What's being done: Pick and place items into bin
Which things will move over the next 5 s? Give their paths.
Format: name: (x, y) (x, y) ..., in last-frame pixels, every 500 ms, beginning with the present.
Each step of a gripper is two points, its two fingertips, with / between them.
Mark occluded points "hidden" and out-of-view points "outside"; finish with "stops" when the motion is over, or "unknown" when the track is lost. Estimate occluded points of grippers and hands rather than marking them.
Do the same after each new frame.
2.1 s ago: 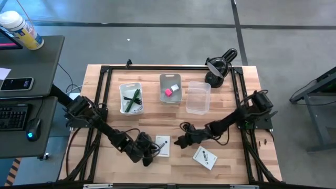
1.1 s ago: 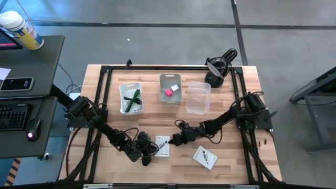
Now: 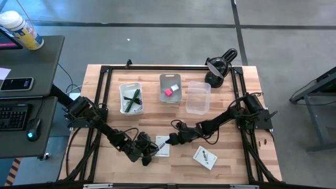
white product box: (163, 146) (162, 146) (162, 146) (162, 145) (161, 145) (161, 146) (163, 144) (167, 141) (173, 129) (187, 118) (198, 110)
robot's left gripper: (155, 149)/(155, 151) (155, 149)/(155, 150) (155, 149)/(155, 150) (155, 149)/(155, 150) (154, 149)/(154, 150) (156, 151)/(156, 153) (156, 148)/(156, 150) (152, 143)/(152, 145) stops
robot's right gripper: (168, 143)/(173, 142) (166, 143)/(172, 141) (164, 143)/(169, 141) (163, 143)/(167, 142) (163, 144)/(165, 142) (163, 144)/(164, 143) (165, 144)/(165, 144) (170, 137)/(170, 137) (175, 127)/(177, 126) (189, 117)/(190, 116) (200, 109)/(201, 108)

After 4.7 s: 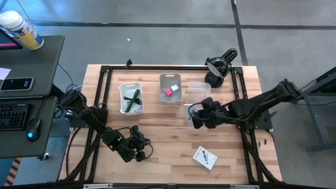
white product box: (193, 114) (201, 108) (206, 102) (205, 97) (204, 95) (202, 95) (200, 96) stops
robot's left gripper: (150, 141)/(151, 143) (150, 141)/(151, 143) (150, 141)/(151, 143) (150, 141)/(151, 143) (151, 139)/(151, 141) (151, 139)/(152, 140) (153, 136)/(154, 137) (153, 136)/(154, 137) (154, 136)/(155, 138) (165, 143)/(165, 145) (185, 161)/(184, 163)
robot's right gripper: (194, 113)/(195, 112) (202, 106)/(203, 105) (204, 102)/(205, 102) (206, 97)/(207, 97) (208, 91)/(209, 91) (205, 93)/(206, 93) (203, 91)/(206, 91) (201, 95)/(203, 94) (204, 113)/(205, 111) (210, 130)/(210, 128) (214, 145)/(215, 143)

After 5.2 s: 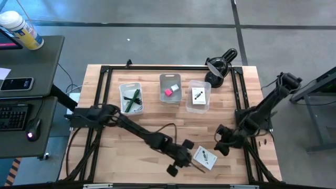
robot's left gripper: (191, 164)/(190, 166) (198, 167)/(197, 169) (195, 165)/(194, 167) (193, 163)/(193, 164) (192, 156)/(192, 158) (193, 156)/(193, 158) (196, 159)/(195, 161) (198, 163)/(197, 165) (198, 164)/(197, 166) (195, 160)/(195, 162) (196, 161)/(196, 163)
robot's right gripper: (214, 149)/(216, 147) (215, 152)/(216, 150) (215, 155)/(217, 152) (208, 155)/(209, 153) (205, 154)/(206, 152) (213, 157)/(214, 155) (216, 156)/(218, 153) (215, 153)/(218, 151) (212, 154)/(214, 151) (206, 149)/(208, 147) (217, 154)/(219, 152)

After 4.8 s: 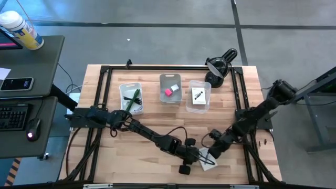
white product box: (207, 159) (210, 158) (210, 158) (210, 158) (210, 158) (207, 159) (202, 161) (197, 162) (195, 163) (195, 160) (198, 150)
robot's left gripper: (197, 161)/(196, 162) (196, 162)/(196, 164) (204, 175)/(203, 176) (204, 170)/(203, 172) (201, 169)/(201, 171) (198, 166)/(197, 167) (191, 163)/(190, 165) (189, 171)/(188, 173) (195, 180)/(194, 182) (193, 175)/(192, 176) (195, 160)/(195, 161)
robot's right gripper: (212, 153)/(214, 150) (221, 155)/(223, 152) (221, 157)/(222, 156) (218, 155)/(218, 155) (218, 153)/(218, 153) (215, 158)/(215, 158) (206, 159)/(206, 159) (203, 155)/(203, 155) (209, 149)/(209, 149) (209, 149)/(209, 149) (211, 151)/(211, 151)

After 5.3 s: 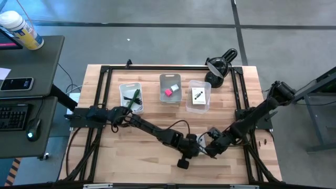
white product box: (198, 144) (195, 140) (195, 139) stops
robot's left gripper: (194, 155)/(194, 155) (191, 152)/(191, 152) (192, 146)/(192, 146) (190, 138)/(190, 138) (190, 139)/(190, 139) (190, 139)/(190, 139) (188, 139)/(188, 139) stops
robot's right gripper: (211, 148)/(211, 148) (207, 145)/(208, 145) (203, 142)/(205, 141) (200, 137)/(202, 136) (201, 139)/(203, 139) stops

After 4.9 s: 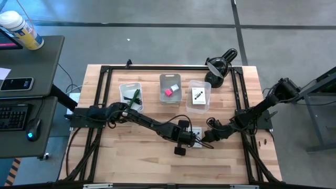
white product box: (195, 137) (195, 137) (194, 136) (193, 136) (193, 139) (193, 141) (192, 139) (194, 128) (199, 115) (200, 103) (200, 97)
robot's left gripper: (187, 139)/(187, 139) (187, 139)/(187, 139) (186, 139)/(186, 139) (187, 137)/(187, 137) (190, 131)/(190, 131) (172, 122)/(172, 122) (168, 125)/(168, 125) (167, 126)/(167, 126) (161, 130)/(161, 131) (159, 134)/(159, 134) (160, 136)/(160, 136)
robot's right gripper: (201, 141)/(204, 140) (198, 142)/(201, 141) (196, 138)/(197, 138) (196, 138)/(197, 138) (196, 141)/(196, 140) (196, 143)/(196, 142) (195, 141)/(195, 141) (196, 132)/(196, 132) (202, 118)/(202, 118) (202, 106)/(202, 106) (202, 98)/(203, 98)

